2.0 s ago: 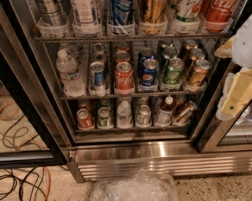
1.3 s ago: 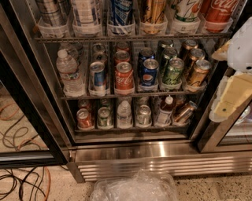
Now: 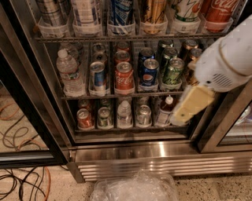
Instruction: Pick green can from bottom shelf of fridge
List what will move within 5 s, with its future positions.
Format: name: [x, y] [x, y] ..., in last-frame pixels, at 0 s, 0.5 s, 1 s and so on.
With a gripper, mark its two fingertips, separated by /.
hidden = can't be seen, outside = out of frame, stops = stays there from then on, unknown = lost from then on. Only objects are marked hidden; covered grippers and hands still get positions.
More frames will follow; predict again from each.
robot gripper: [174, 123]/[188, 66] [126, 131]/[154, 83] [108, 126]/[146, 89] [101, 130]/[141, 93] [85, 142]/[128, 105] [75, 166]/[121, 134] [70, 171]/[120, 142] [82, 168]/[130, 145] [95, 164]/[141, 148] [112, 158]/[157, 147] [100, 159]/[141, 146]

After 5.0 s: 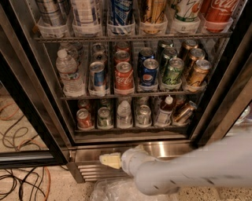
robot gripper: [100, 159]/[141, 146] [83, 155]/[123, 139] [78, 154]/[117, 137] [79, 150]/[116, 136] [81, 143]/[113, 134] [84, 137]/[107, 133] [83, 136]/[106, 132] [85, 134]/[108, 131] [87, 132]/[109, 130] [90, 130]/[112, 128] [94, 127]/[117, 126]

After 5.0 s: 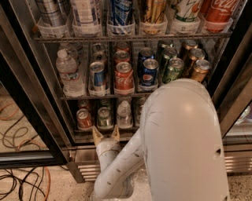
robot gripper: [94, 127]/[117, 126] [92, 125]/[114, 124] [88, 124]/[111, 122] [88, 123]/[111, 121] [89, 123]/[111, 121] [90, 121]/[112, 119] [91, 119]/[113, 116] [91, 116]/[112, 114] [92, 113]/[111, 111] [94, 111]/[111, 109] [94, 110]/[111, 109]

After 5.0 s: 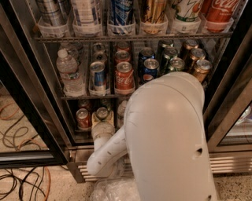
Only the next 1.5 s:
green can: [103, 117] [105, 113] [111, 110] [115, 119]
robot gripper: [94, 110]/[111, 109] [96, 108]/[114, 106] [101, 105]/[120, 103] [105, 115]/[124, 111]

